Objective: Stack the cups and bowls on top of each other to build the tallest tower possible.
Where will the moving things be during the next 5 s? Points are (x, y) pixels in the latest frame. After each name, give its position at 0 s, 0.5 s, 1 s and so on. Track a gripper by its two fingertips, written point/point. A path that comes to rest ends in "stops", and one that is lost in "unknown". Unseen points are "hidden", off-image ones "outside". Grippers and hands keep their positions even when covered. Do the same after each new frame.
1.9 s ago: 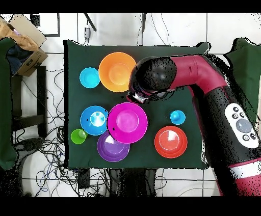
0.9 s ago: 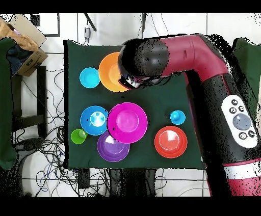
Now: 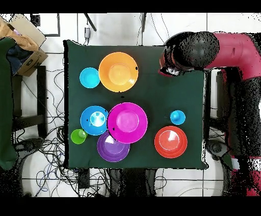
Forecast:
gripper: (167, 68)/(170, 58) (173, 63)/(175, 53) (174, 59)/(176, 48) (167, 51)/(169, 40) (173, 55)/(176, 44) (198, 66)/(201, 56) (205, 87)/(208, 77) (193, 104)/(196, 94) (181, 115)/(183, 105) (179, 114)/(180, 105) (178, 114)/(180, 105)

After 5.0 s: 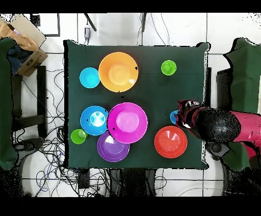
gripper: (178, 114)/(180, 105) (178, 116)/(180, 108) (176, 121)/(178, 113) (176, 122)/(178, 114) (176, 121)/(178, 112) (178, 116)/(181, 108) (179, 114)/(182, 107) (182, 115)/(184, 107) (183, 115)/(186, 107) (188, 119)/(191, 111) (199, 134)/(202, 126)

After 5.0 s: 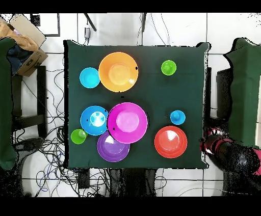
red bowl: (171, 142) (171, 142) (171, 142) (171, 142) (171, 142) (171, 142) (171, 142) (169, 146) (169, 149) (168, 150) (170, 148)
gripper: (200, 137)/(203, 129) (188, 146)/(191, 138) (175, 148)/(177, 140) (173, 154)/(174, 146) (165, 156)/(166, 149) (161, 159)/(162, 152) (161, 162)/(163, 155) (162, 163)/(164, 156) (159, 163)/(161, 156) (159, 163)/(161, 156) (160, 161)/(162, 155)

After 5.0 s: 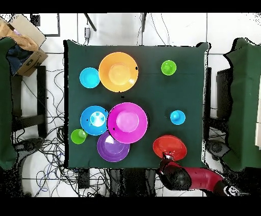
red bowl: (170, 148) (174, 138) stops
gripper: (160, 161)/(162, 155) (168, 154)/(170, 147) (170, 153)/(172, 146) (168, 152)/(170, 146) (167, 153)/(169, 146) (169, 149)/(169, 149) (169, 149)/(169, 149) (169, 149)/(169, 149) (169, 149)/(169, 148) (168, 152)/(170, 145) (168, 152)/(170, 145)

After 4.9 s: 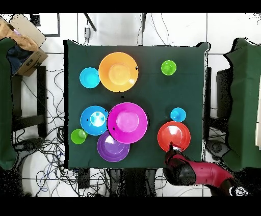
red bowl: (174, 137) (174, 137) (174, 137) (174, 141) (170, 148) (169, 149) (177, 141) (181, 138) (182, 138) (180, 136) (167, 129)
small blue cup: (178, 115) (178, 115) (178, 115) (178, 116) (177, 117) (177, 117) (177, 117) (178, 116) (178, 116) (177, 112) (164, 97)
gripper: (168, 152)/(170, 145) (167, 154)/(169, 147) (166, 155)/(168, 149) (163, 159)/(165, 152) (159, 158)/(161, 152) (159, 158)/(161, 152) (162, 155)/(164, 148) (168, 148)/(170, 142) (166, 148)/(168, 142) (166, 146)/(167, 144) (167, 145)/(167, 145)

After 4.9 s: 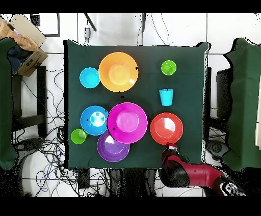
red bowl: (167, 129) (168, 128) (175, 125) (177, 127) (171, 137) (167, 143) stops
small blue cup: (166, 97) (156, 98) (149, 102) (143, 105) (143, 105) (146, 103) (150, 100) (153, 99) stops
gripper: (167, 145)/(167, 145) (168, 145)/(168, 145) (172, 142)/(172, 142) (180, 138)/(180, 138) (180, 131)/(180, 131) (179, 125)/(179, 125) (172, 127)/(174, 122) (166, 131)/(169, 124) (168, 133)/(171, 125) (169, 132)/(171, 125) (166, 133)/(168, 125)

